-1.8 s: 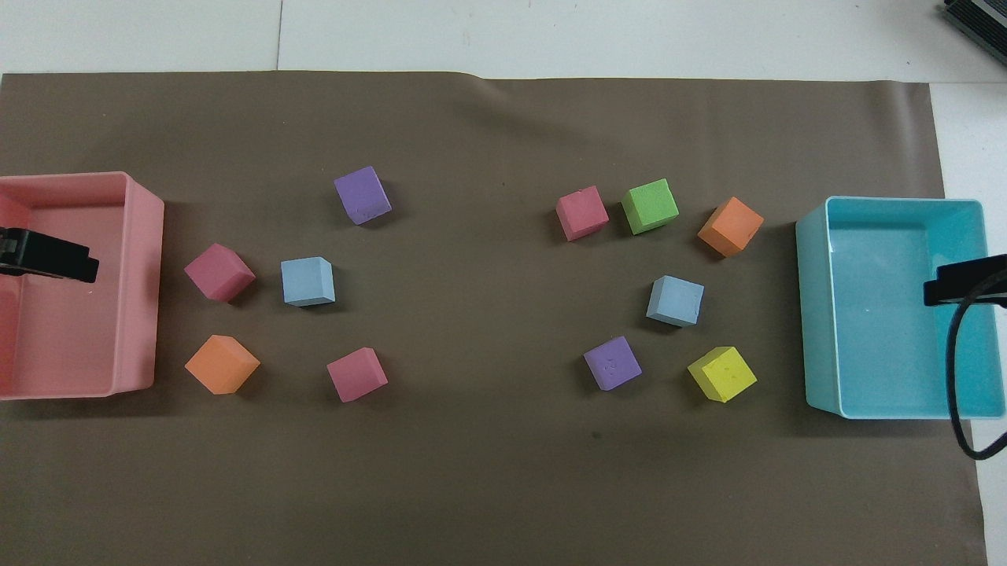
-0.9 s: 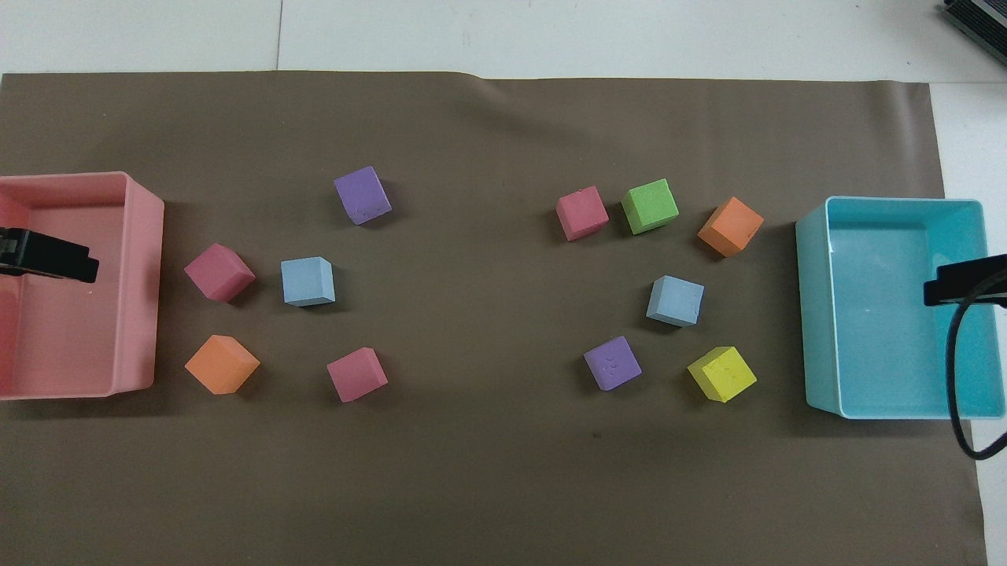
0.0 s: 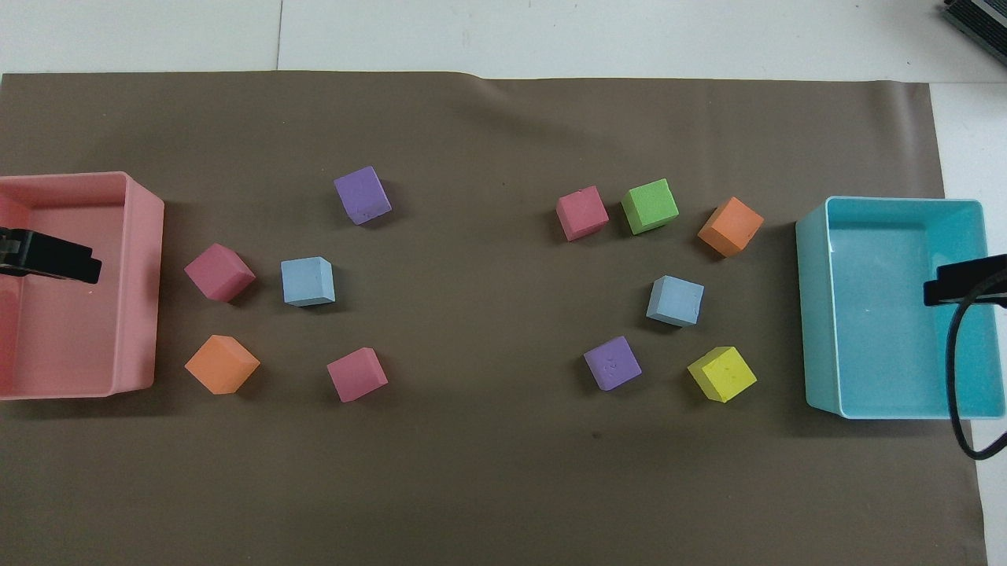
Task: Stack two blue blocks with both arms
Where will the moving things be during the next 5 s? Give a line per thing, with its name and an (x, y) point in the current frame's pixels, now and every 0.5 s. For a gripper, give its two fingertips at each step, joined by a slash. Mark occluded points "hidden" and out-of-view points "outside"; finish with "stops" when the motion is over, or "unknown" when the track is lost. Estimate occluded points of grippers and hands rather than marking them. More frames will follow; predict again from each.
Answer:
robot's left gripper: (81, 269)/outside (81, 269)/outside (80, 269)/outside (83, 269)/outside (92, 269)/outside (94, 270)/outside (102, 270)/(7, 258) stops
robot's right gripper: outside/(936, 293) outside/(936, 293) outside/(927, 293) outside/(931, 293) outside/(929, 295) outside/(930, 297) outside/(934, 297) (992, 307)/(900, 301) (896, 298)/(816, 297) (773, 282)/(709, 289) (734, 300)/(678, 304)

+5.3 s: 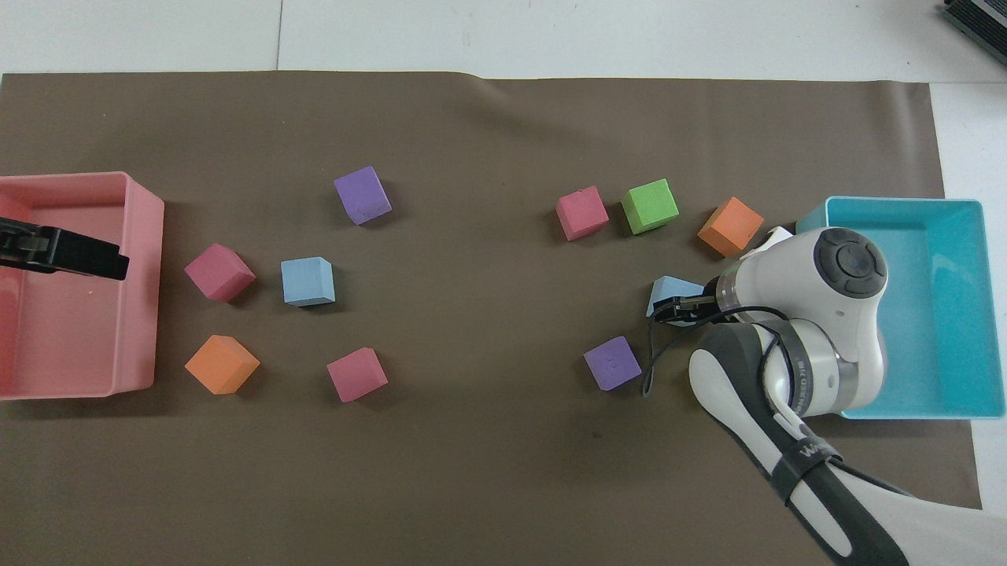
light blue block: (675, 300) (675, 300) (675, 300) (675, 300) (675, 299) (682, 281) (665, 269) (595, 283) hidden hidden hidden
robot's left gripper: (110, 265)/(16, 253) (120, 266)/(26, 253) (123, 266)/(29, 253) (137, 269)/(44, 254) (139, 269)/(45, 254) (139, 273)/(46, 257) (136, 276)/(43, 261) (138, 276)/(45, 261) (141, 276)/(47, 261) (140, 272)/(47, 257) (138, 258)/(43, 243)
robot's right gripper: (719, 310)/(665, 312) (702, 311)/(649, 315) (709, 302)/(655, 306) (707, 306)/(654, 309) (697, 310)/(655, 313) (698, 295)/(663, 298) (702, 282)/(666, 286) (610, 302)/(573, 305) (519, 320)/(484, 323) (499, 314)/(466, 317) (504, 320)/(472, 326)

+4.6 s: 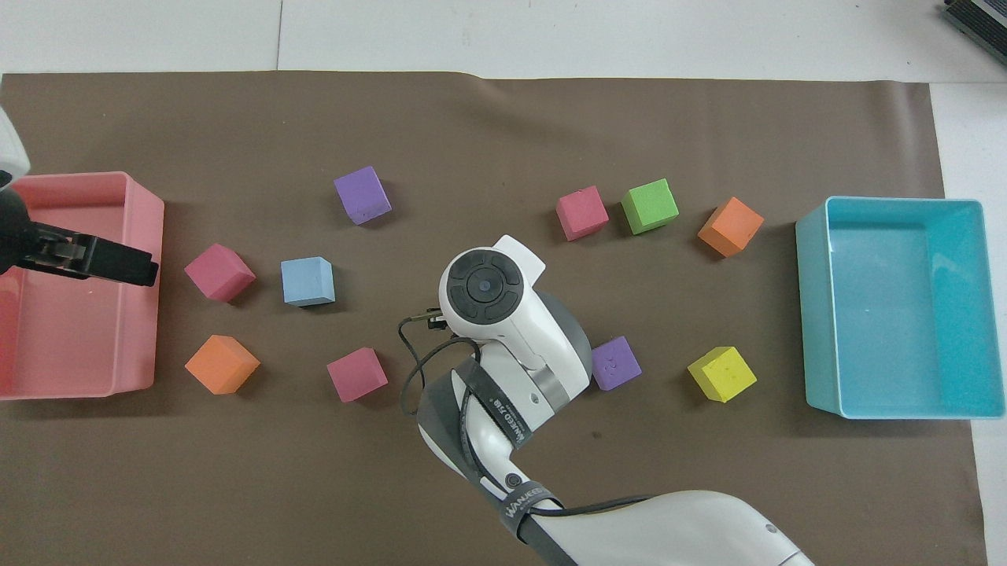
robot's left gripper: (140, 265)/(46, 250) (137, 258)/(43, 243) (137, 258)/(43, 243) (139, 258)/(45, 243) (139, 258)/(45, 243) (139, 258)/(45, 243) (152, 255)/(61, 241) (218, 235)/(137, 228) (295, 236)/(225, 232) (309, 245)/(246, 245) (321, 263)/(262, 262)
robot's right gripper: (500, 316)/(467, 320) (505, 321)/(473, 327) (508, 324)/(477, 331) (518, 311)/(461, 321) (546, 290)/(484, 288) (560, 286)/(508, 285) (536, 299)/(531, 300) (538, 311)/(538, 311) (530, 312)/(530, 312) stops

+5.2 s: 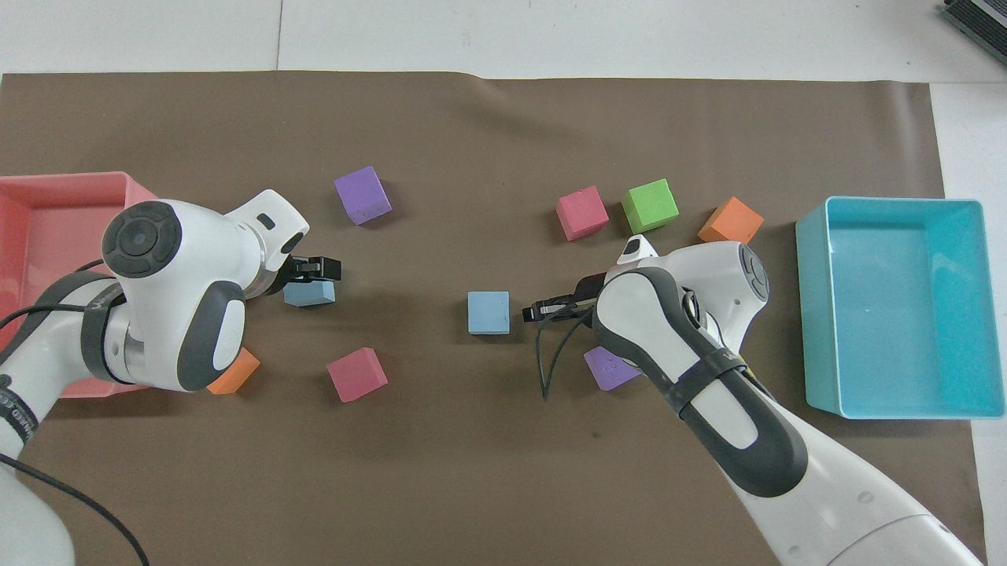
light blue block: (308, 281) (308, 281) (309, 280) (325, 279) (360, 281) (379, 281) hidden hidden hidden hidden hidden
robot's left gripper: (324, 268)/(267, 270) (329, 280)/(273, 284) (332, 280)/(283, 282) (324, 271)/(290, 271) (342, 265)/(303, 262) (446, 300)/(406, 297) (510, 318)/(473, 318) (514, 301)/(477, 301) (509, 299)/(473, 299) stops

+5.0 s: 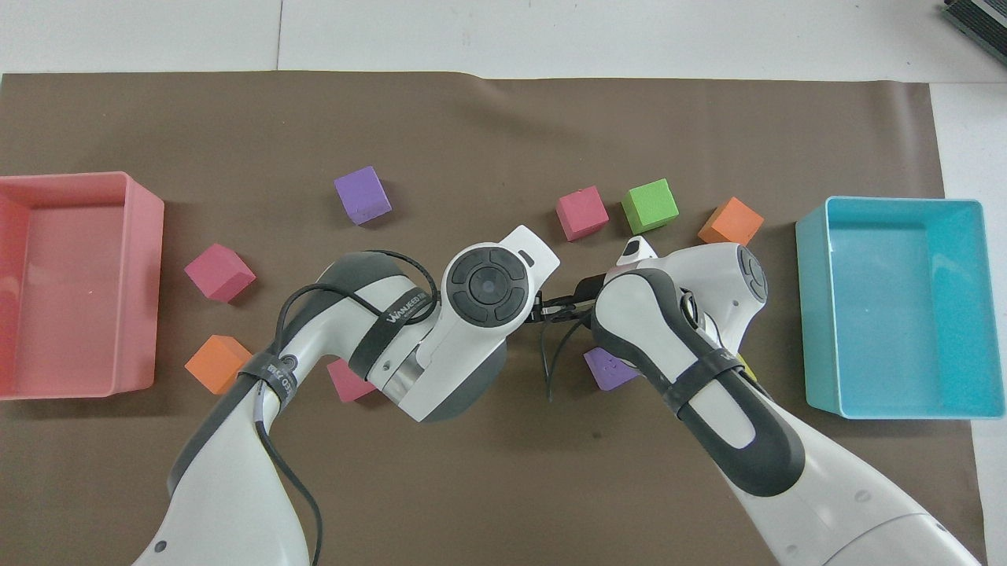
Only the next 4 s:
robot's left gripper: (504, 299)/(468, 300) (503, 301)/(467, 302) (504, 302)/(468, 302) (511, 300)/(456, 301) (507, 299)/(444, 299) (415, 279)/(344, 275) (229, 260)/(148, 252) (122, 264)/(27, 254) (111, 264)/(12, 254)
robot's right gripper: (530, 314)/(530, 314) (530, 314)/(530, 314) (530, 314)/(529, 314) (531, 313)/(530, 313) (539, 313)/(522, 315) (579, 293)/(539, 299) (679, 267)/(623, 275) (802, 256)/(737, 260) (913, 264)/(837, 264)

